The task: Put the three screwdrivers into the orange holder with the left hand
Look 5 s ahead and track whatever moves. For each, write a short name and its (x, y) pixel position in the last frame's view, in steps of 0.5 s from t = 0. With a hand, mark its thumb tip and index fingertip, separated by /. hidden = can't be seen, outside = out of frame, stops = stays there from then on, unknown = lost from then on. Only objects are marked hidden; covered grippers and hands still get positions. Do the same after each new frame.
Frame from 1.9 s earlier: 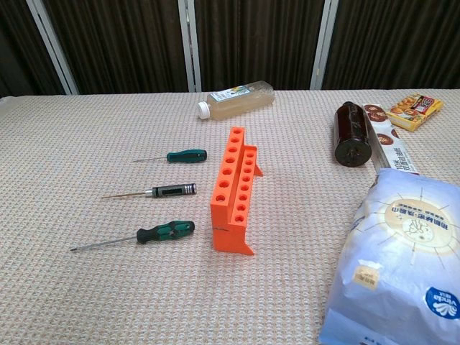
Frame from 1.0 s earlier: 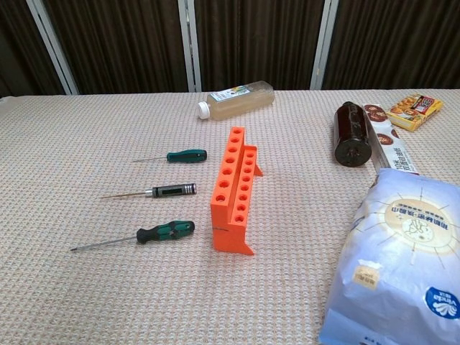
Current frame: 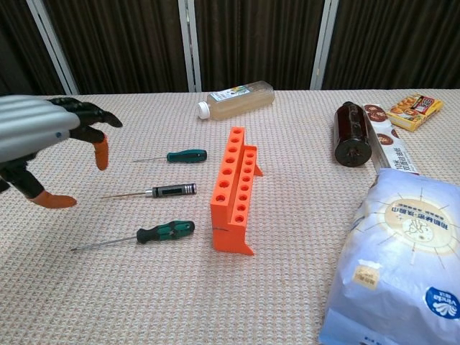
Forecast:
large green and black screwdriver: (142, 235) (142, 235) (142, 235) (140, 235) (139, 235) (139, 235) (139, 235) (139, 236) (142, 222) (157, 174) (172, 120)
left robot hand: (75, 202)/(103, 168) (139, 232)/(165, 200) (161, 249)/(186, 216) (158, 265)/(184, 234) (159, 258)/(182, 229) (163, 249)/(181, 225) (164, 249)/(178, 230) (167, 253)/(178, 235) (170, 238)/(181, 220) (160, 170)/(168, 149) (157, 83)/(167, 66)

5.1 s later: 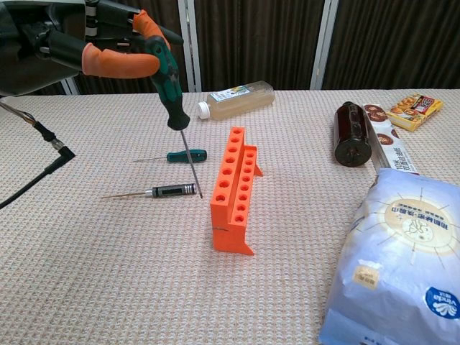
large green and black screwdriver: (175, 109) (186, 103) (205, 108) (214, 111) (213, 124) (215, 158) (216, 179) (217, 186) stops
left robot hand: (157, 65)/(167, 49) (171, 55)/(180, 34) (199, 63)/(202, 42) (208, 66)/(214, 45) (208, 80)/(213, 59) (211, 121)/(216, 102) (211, 148)/(216, 131) (212, 159)/(217, 142) (207, 145)/(223, 105) (159, 111)/(174, 88) (135, 122)/(143, 115)

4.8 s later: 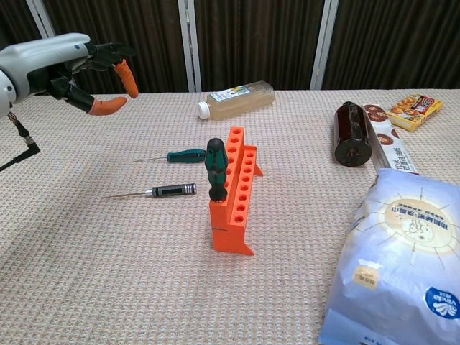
black and silver screwdriver: (157, 192) (157, 192) (157, 192) (157, 192) (157, 192) (156, 191) (156, 191) (156, 190) (161, 182) (166, 155) (172, 105)
left robot hand: (126, 99)/(135, 96) (149, 157)/(155, 143) (166, 186)/(172, 171) (178, 191)/(186, 176) (184, 195)/(192, 181) (182, 203)/(189, 190) (182, 203)/(187, 193) (182, 203)/(187, 194) (185, 187)/(189, 178) (181, 145)/(185, 134) (171, 73)/(173, 59)

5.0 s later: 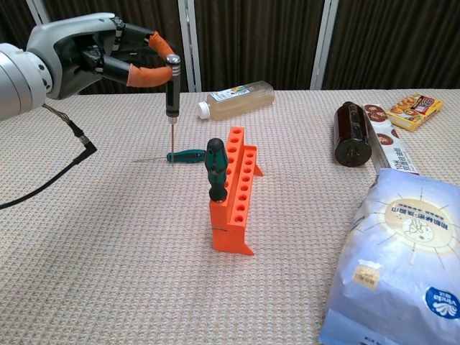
black and silver screwdriver: (172, 105) (221, 80) (227, 89) (229, 96) (227, 97) (225, 98) (224, 114) (224, 136) (224, 152) (223, 157) (223, 160)
left robot hand: (171, 73)/(173, 59) (216, 37)/(216, 23) (223, 48)/(224, 34) (225, 56)/(225, 42) (220, 58)/(220, 44) (219, 59)/(220, 44) (221, 76)/(221, 62) (221, 103)/(222, 89) (221, 123)/(222, 109) (221, 130)/(222, 115) (221, 133)/(223, 119)

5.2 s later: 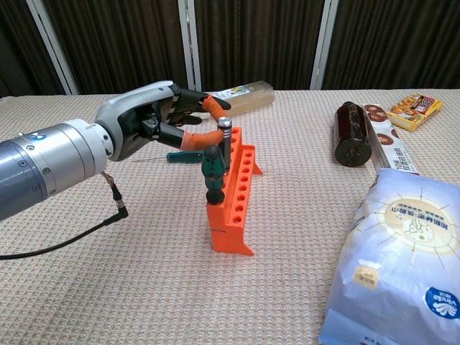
left robot hand: (222, 135)/(224, 121) (223, 141)/(225, 128) (217, 133)/(236, 114) (195, 97)/(219, 82) (176, 98)/(192, 90) (181, 131)/(194, 118) (193, 153)/(205, 139) (192, 166)/(205, 150) (181, 172)/(191, 158) (185, 170)/(193, 158) (186, 168)/(194, 156)

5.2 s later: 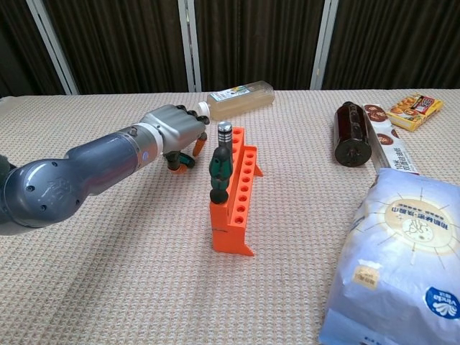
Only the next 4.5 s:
small teal screwdriver: (173, 155) (175, 156) (180, 147) (178, 118) (187, 83) (214, 69) (226, 75) (227, 81) (230, 92) (233, 109)
left robot hand: (186, 167)/(194, 155) (186, 169)/(192, 159) (190, 155)/(195, 145) (183, 113)/(185, 101) (184, 63)/(184, 51) (207, 42)/(204, 30) (220, 46)/(216, 34) (222, 53)/(219, 41) (227, 66)/(224, 55) (231, 85)/(228, 73)

